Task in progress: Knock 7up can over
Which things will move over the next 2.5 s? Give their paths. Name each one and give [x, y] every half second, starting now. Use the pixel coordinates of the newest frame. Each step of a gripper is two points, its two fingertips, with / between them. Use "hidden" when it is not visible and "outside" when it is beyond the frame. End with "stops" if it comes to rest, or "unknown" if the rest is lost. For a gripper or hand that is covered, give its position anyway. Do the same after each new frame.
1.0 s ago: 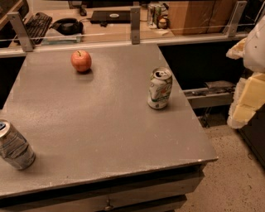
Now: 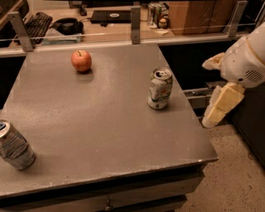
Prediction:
green and white 7up can: [160, 88] [160, 88] [160, 88] [142, 93] [124, 98] [112, 101]
robot gripper: [206, 125]/[203, 65] [188, 119]/[187, 68] [173, 114]/[176, 68] [150, 110]/[153, 64] [126, 107]/[131, 60] [111, 104]/[116, 57]

